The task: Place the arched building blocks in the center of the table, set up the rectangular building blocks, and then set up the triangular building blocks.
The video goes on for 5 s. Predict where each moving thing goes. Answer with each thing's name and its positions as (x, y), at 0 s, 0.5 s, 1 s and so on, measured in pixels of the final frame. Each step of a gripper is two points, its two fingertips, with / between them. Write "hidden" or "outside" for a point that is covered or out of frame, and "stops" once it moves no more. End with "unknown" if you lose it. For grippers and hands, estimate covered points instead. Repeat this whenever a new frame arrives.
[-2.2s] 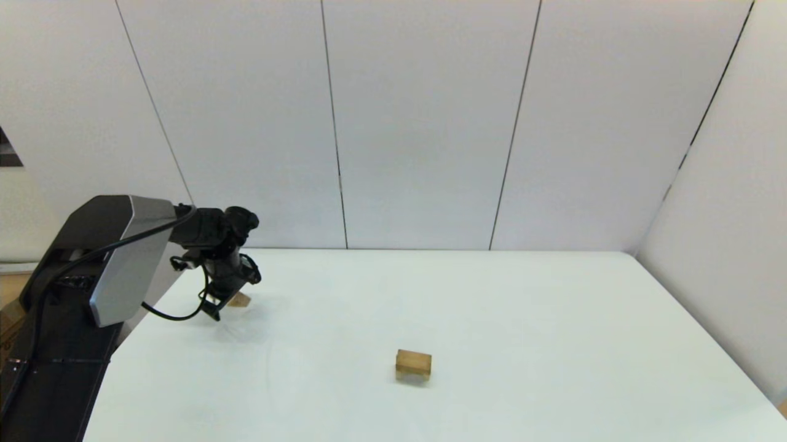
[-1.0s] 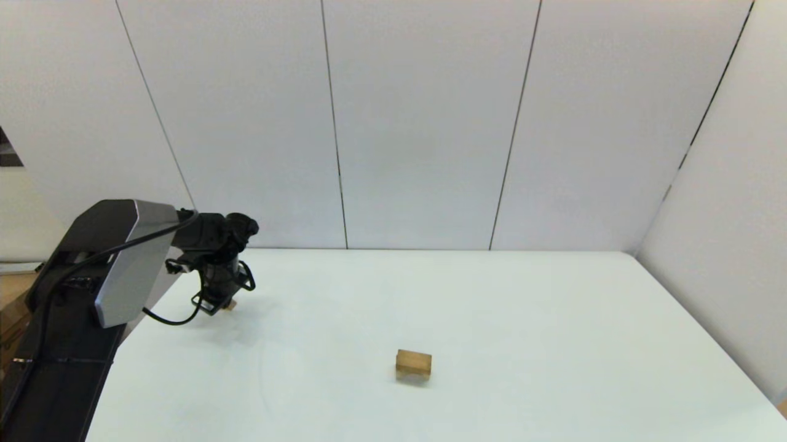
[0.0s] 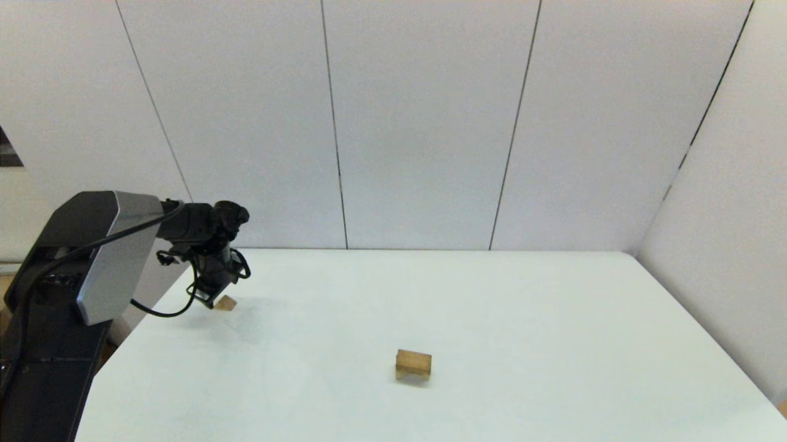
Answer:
triangular wooden block: (225, 302) (225, 302) (225, 302) (225, 302) (225, 302) (223, 303) (234, 295) (259, 278) (283, 260) (336, 254) (363, 295)
robot's left gripper: (211, 306)/(232, 283) (206, 315)/(234, 287) (201, 318)/(231, 288) (200, 320)/(231, 288) (198, 322)/(230, 290) (200, 320)/(227, 293) (211, 309)/(217, 303) (210, 308)/(216, 302) (269, 259)/(278, 254) (331, 248)/(341, 250) (363, 287)/(368, 295)

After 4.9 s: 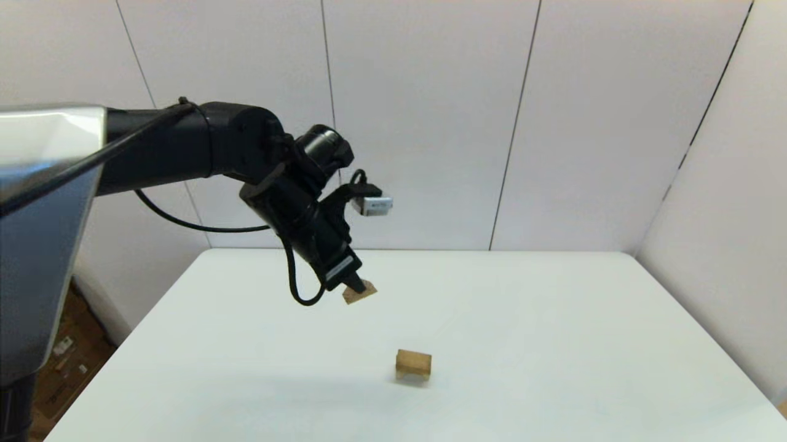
triangular wooden block: (359, 291) (390, 324) (403, 338) (413, 347) (415, 355) stops
robot's left gripper: (358, 282)/(363, 290) (390, 315)/(393, 324) (402, 330)/(405, 339) (415, 336)/(418, 344) (416, 345)/(419, 354) stops

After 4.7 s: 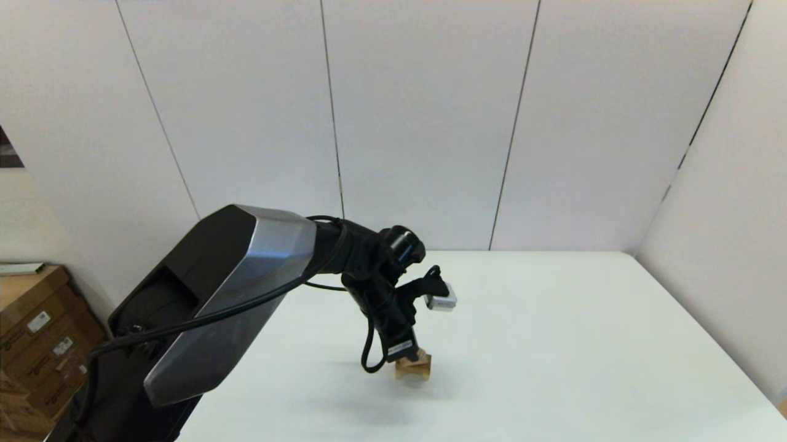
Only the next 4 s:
robot's left gripper: (412, 346)/(414, 355) (412, 346)/(415, 355) (412, 334)/(420, 362) (411, 296)/(426, 336) (350, 203)/(378, 251) (19, 101)/(70, 168) outside outside outside

